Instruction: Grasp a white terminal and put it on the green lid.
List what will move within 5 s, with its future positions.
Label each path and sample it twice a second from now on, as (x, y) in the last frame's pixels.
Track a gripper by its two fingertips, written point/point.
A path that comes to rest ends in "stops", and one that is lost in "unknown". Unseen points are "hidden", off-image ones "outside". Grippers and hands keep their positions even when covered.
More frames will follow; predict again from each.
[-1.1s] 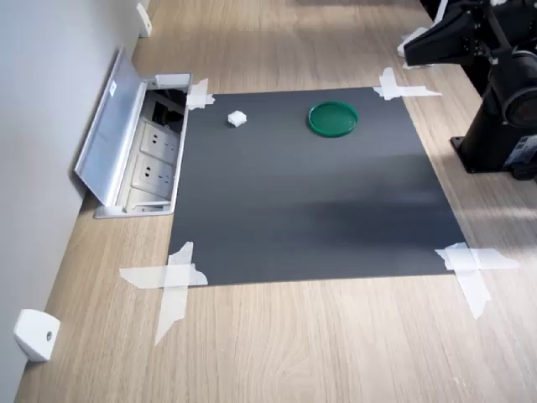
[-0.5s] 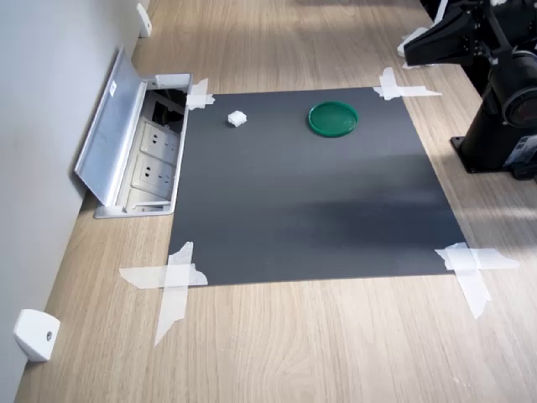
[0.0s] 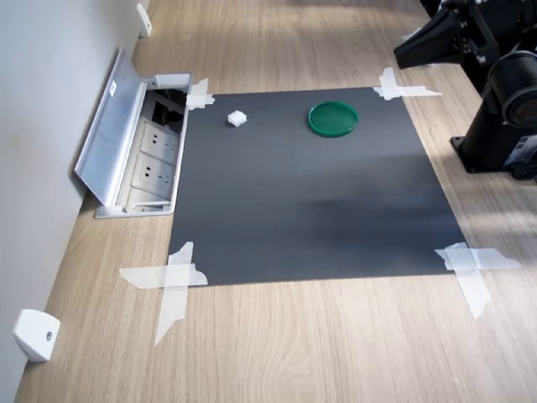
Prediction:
white terminal block: (237, 118) (237, 118) (237, 118) (237, 118) (237, 118) (237, 118) (237, 118) (240, 114) (244, 109) (288, 65) (324, 78)
black robot gripper: (396, 55)/(398, 60) (367, 51)/(370, 56) (313, 50)/(327, 61) (245, 37)/(279, 60) (237, 55)/(265, 71) (226, 95)/(253, 111) (226, 109)/(251, 124) (232, 109)/(252, 121) (238, 106)/(252, 114) (282, 63)/(298, 72) (317, 76)/(332, 85)

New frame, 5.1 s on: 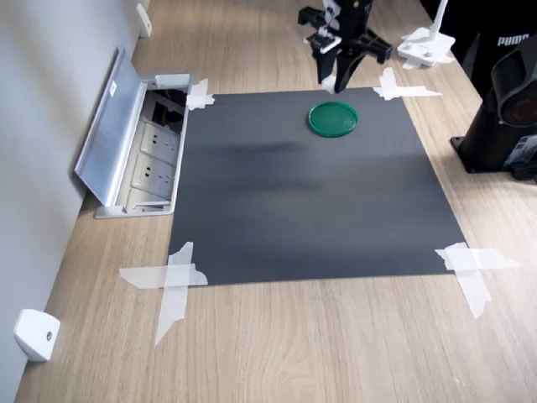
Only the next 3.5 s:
white terminal block: (330, 84) (331, 98) (333, 111) (336, 115) stops
black robot gripper: (323, 82)/(338, 92) (324, 97)/(339, 105) (325, 111)/(340, 119) (324, 108)/(343, 119) (320, 72)/(341, 89) (336, 25)/(345, 40) (380, 7)/(383, 14) (403, 50)/(404, 55)

